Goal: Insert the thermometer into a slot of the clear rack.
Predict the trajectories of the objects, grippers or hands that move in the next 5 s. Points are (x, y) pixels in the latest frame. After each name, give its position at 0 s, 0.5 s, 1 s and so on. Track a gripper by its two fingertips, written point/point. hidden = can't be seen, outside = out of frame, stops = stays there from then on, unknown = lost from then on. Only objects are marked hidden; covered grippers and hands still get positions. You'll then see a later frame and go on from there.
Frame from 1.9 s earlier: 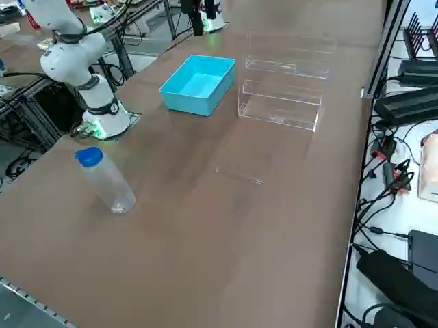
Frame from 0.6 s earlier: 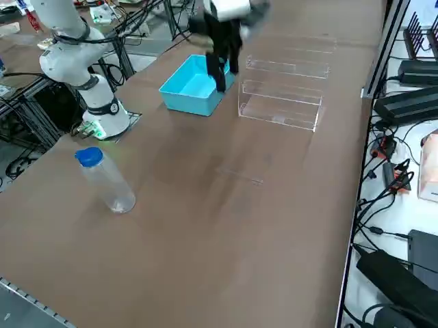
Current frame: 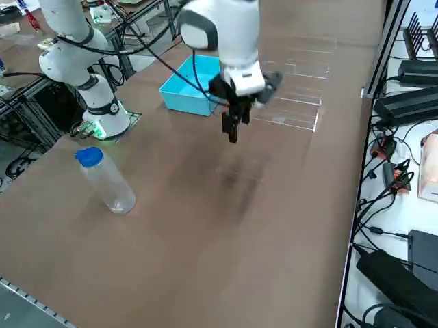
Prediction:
clear glass thermometer: (240, 176) (240, 176) (240, 176) (240, 176) (240, 176) (240, 176) (241, 175) (242, 173) (244, 165) (251, 139) (262, 113)
gripper: (233, 142)/(246, 123) (237, 162)/(249, 144) (236, 175)/(248, 157) (237, 181)/(249, 165) (239, 183)/(250, 168) (240, 185)/(250, 171) (240, 185)/(249, 173) (244, 182)/(247, 178) (248, 176)/(251, 172) (255, 148)/(258, 144) (267, 114)/(269, 110)

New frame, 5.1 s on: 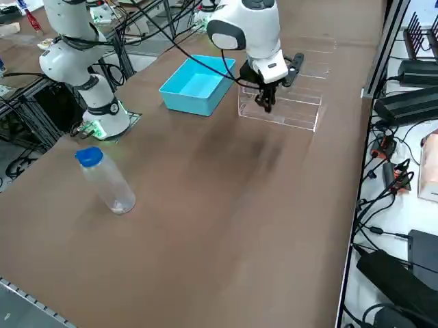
clear glass thermometer: (265, 107) (272, 99) (280, 91) stops
gripper: (269, 110)/(272, 105) (281, 97)/(284, 93) (289, 91)/(291, 86) (289, 92)/(292, 87) stops

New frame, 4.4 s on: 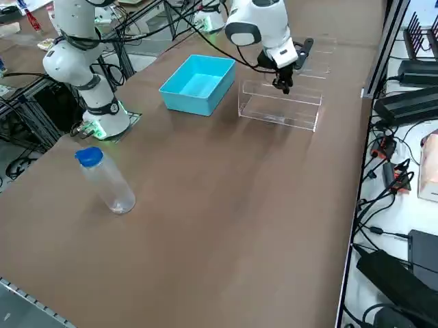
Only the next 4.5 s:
gripper: (288, 92)/(290, 88) (287, 94)/(289, 89) (287, 93)/(289, 89) (288, 91)/(290, 87) (287, 94)/(293, 81) (287, 95)/(295, 77) (272, 86)/(281, 70) (245, 67)/(253, 52) (213, 43)/(225, 29) (205, 37)/(218, 23)

